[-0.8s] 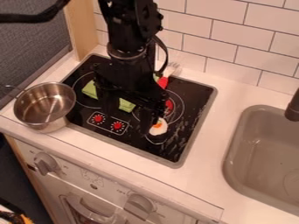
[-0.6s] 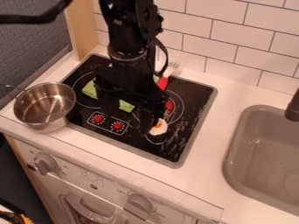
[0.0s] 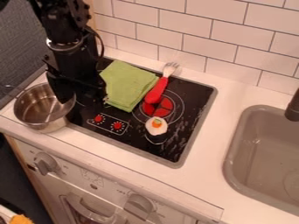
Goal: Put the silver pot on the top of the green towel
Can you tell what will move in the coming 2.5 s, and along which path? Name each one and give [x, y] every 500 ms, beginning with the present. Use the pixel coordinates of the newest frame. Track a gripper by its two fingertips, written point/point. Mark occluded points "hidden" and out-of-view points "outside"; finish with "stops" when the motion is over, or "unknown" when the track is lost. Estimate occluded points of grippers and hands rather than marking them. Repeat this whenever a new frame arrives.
silver pot: [44, 107] [44, 107] [47, 106] [42, 104] [56, 75] [99, 71]
black robot gripper: [64, 102]/[97, 113] [64, 112]/[89, 125] [67, 118]/[79, 126] [65, 115]/[72, 120] [85, 86]/[92, 89] [122, 81]/[128, 84]

